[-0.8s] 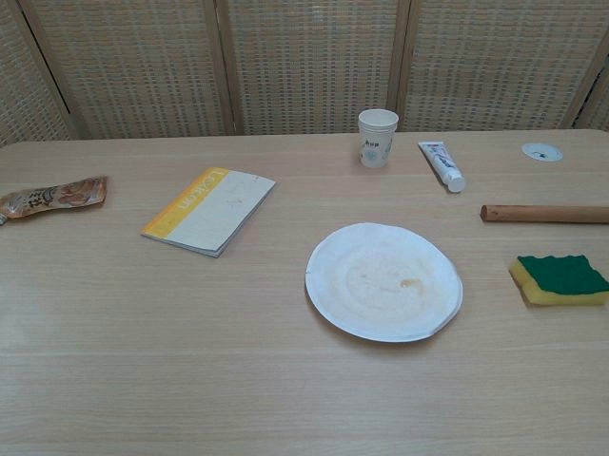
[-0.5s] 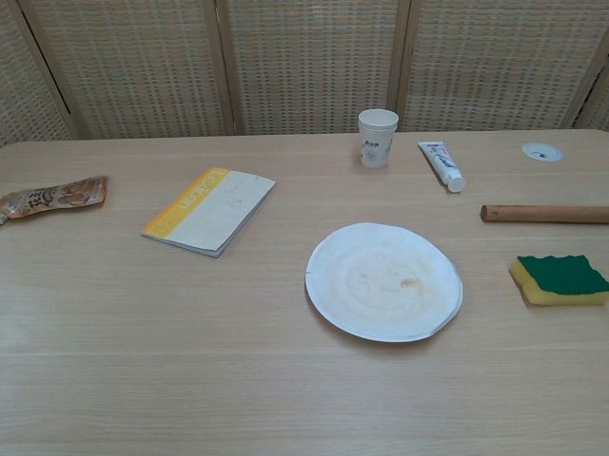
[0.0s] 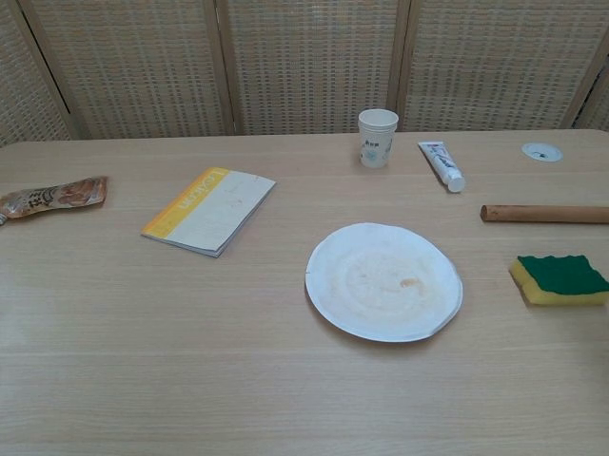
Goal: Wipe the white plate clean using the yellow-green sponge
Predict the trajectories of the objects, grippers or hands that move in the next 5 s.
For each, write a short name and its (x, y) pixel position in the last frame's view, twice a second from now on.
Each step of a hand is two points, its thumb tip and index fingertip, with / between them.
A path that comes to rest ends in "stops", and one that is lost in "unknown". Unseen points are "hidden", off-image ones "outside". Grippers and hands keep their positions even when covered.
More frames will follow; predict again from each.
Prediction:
yellow-green sponge: (561, 280) (561, 280) (561, 280) (554, 272) (502, 256) (424, 253) (382, 264) (379, 276) (391, 284) (400, 275) (407, 264)
white paper plate: (383, 282) (383, 282) (383, 282) (383, 282) (383, 282) (383, 282) (383, 282) (389, 284) (401, 288) stops
five-fingered robot hand: outside (563, 290)/(501, 220) (562, 297)/(502, 237) (545, 294)/(501, 248) (485, 273)/(456, 234) (405, 266)/(383, 230) (363, 274)/(345, 241) (360, 284)/(344, 252) (372, 290)/(356, 261) (379, 278)/(366, 249) (386, 264)/(375, 237)

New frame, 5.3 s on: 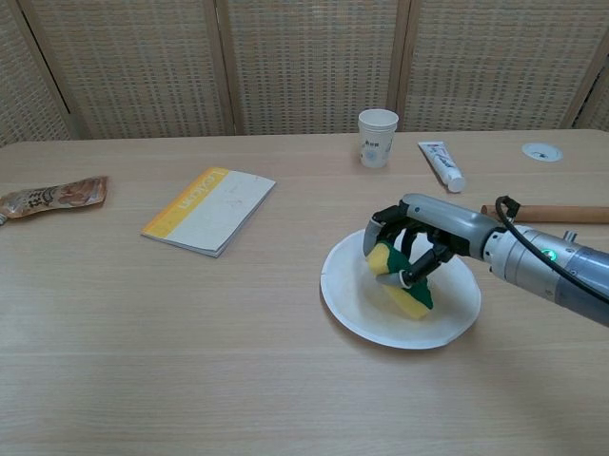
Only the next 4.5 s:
yellow-green sponge: (400, 279) (406, 289) (404, 280) (416, 280) (422, 293) (424, 256) (429, 284) (415, 244) (459, 227) (470, 243)
white paper plate: (401, 287) (414, 290) (412, 290) (413, 291) (420, 294) (417, 294) (417, 295) (409, 295) stops
five-fingered robot hand: (378, 278)/(367, 254) (382, 290)/(371, 268) (379, 281)/(369, 261) (392, 282)/(381, 262) (399, 299)/(384, 277) (398, 259)/(387, 243) (404, 289)/(391, 270) (389, 246)/(378, 230) (435, 237)/(415, 212) (476, 257)/(434, 182)

